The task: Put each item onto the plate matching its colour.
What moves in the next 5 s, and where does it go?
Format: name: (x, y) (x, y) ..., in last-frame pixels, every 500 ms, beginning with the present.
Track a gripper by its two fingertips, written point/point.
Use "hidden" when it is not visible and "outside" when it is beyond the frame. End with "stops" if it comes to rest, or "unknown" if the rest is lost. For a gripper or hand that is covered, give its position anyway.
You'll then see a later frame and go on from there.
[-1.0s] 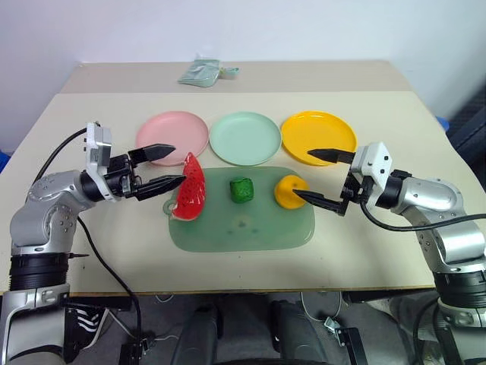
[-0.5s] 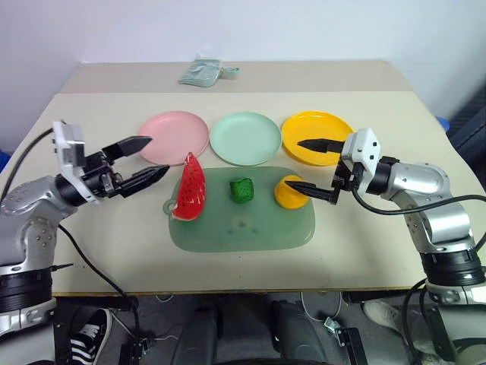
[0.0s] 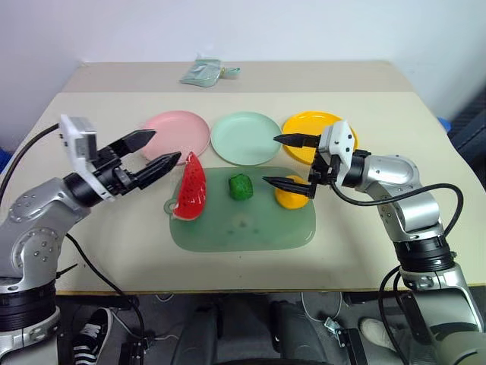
red watermelon slice: (190, 190) (190, 190) (190, 190) (191, 189) (191, 180) (170, 124) (179, 129) (185, 131) stops
bumpy green vegetable: (241, 186) (241, 186) (241, 186) (241, 186) (241, 186) (241, 186) (241, 186) (241, 186) (241, 186) (242, 172) (241, 117)
left gripper: (156, 132)/(181, 153) (159, 141)/(193, 148) (172, 164)/(207, 168) (178, 181)/(201, 184) (178, 173)/(196, 176) (157, 119)/(173, 122) (160, 115)/(183, 120) (197, 100)/(222, 118) (249, 170)/(261, 199) (247, 157)/(256, 174) (240, 95)/(257, 104)
right gripper: (273, 138)/(262, 178) (266, 135)/(254, 175) (266, 134)/(253, 173) (267, 134)/(253, 173) (267, 136)/(254, 174) (269, 127)/(254, 165) (275, 120)/(257, 157) (277, 120)/(259, 156) (282, 122)/(265, 159) (289, 120)/(270, 155) (293, 116)/(274, 151)

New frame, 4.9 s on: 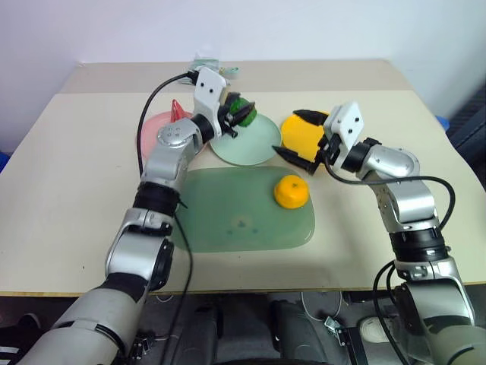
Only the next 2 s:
bumpy green vegetable: (243, 112) (233, 138) (231, 149) stops
round yellow-orange fruit: (292, 192) (292, 192) (292, 192) (290, 177) (302, 133)
left gripper: (239, 94)/(255, 103) (241, 98)/(264, 111) (218, 146)/(231, 171) (198, 177)/(206, 208) (196, 162)/(209, 190)
right gripper: (292, 112)/(272, 147) (297, 135)/(281, 169) (294, 162)/(282, 193) (292, 162)/(278, 188) (304, 122)/(285, 142)

